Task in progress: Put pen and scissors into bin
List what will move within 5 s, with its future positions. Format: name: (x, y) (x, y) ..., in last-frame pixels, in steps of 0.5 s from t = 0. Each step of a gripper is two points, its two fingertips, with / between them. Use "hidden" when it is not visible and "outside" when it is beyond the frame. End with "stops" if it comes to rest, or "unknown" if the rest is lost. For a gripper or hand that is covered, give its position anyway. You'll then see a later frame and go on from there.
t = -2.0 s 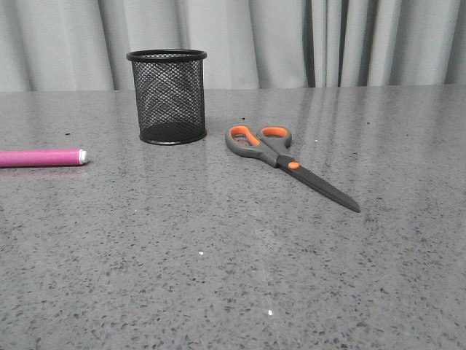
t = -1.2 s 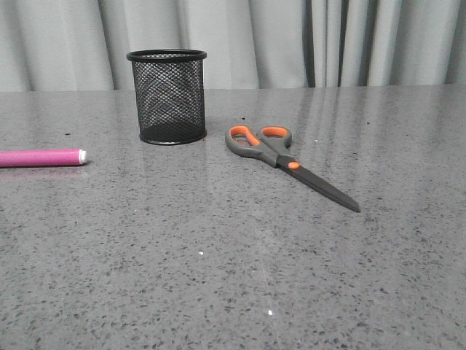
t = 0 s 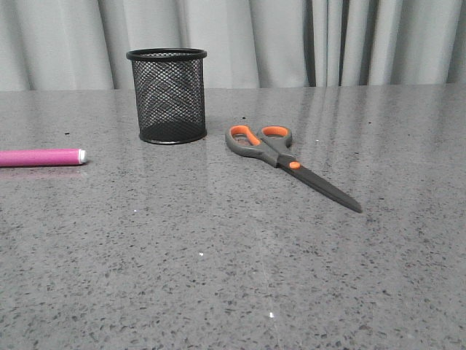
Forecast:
pink pen: (31, 158) (31, 158) (31, 158) (31, 158) (31, 158) (32, 158) (69, 53) hidden hidden (180, 77) (179, 79)
robot's left gripper: outside outside outside (1, 92)/(14, 108) (67, 149)/(54, 171) (76, 170)/(68, 183) (109, 95)/(108, 98) outside (227, 42)/(231, 42) (222, 14)/(238, 14) outside

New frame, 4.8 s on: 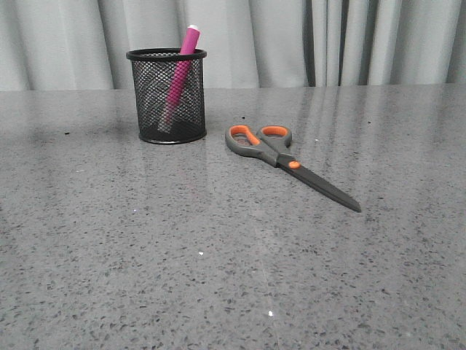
gray and orange scissors: (284, 160) (284, 160) (284, 160) (284, 160) (284, 160) (284, 160) (287, 158) (291, 155) (291, 155) (286, 32) (213, 1)
robot's right gripper: outside outside outside (312, 108)/(347, 105) (265, 151)/(295, 147) (259, 161)/(288, 152) (259, 166)/(288, 156) (268, 167)/(288, 159) (272, 165)/(286, 160) outside outside

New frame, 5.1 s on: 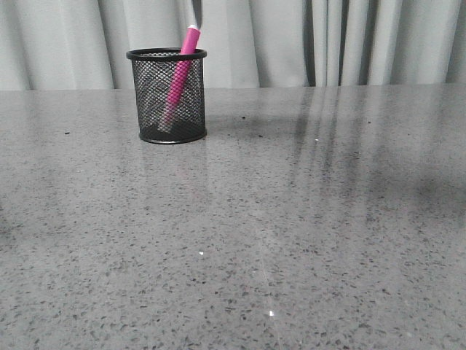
pink pen: (179, 79) (179, 79) (179, 79) (176, 79) (170, 79) stops
gray and orange scissors: (196, 1) (184, 23) (173, 44) (164, 57) (157, 64) (154, 66) stops
robot's right gripper: outside outside (151, 29)/(168, 30) (152, 38)/(170, 39) (147, 42)/(173, 42) outside outside stops

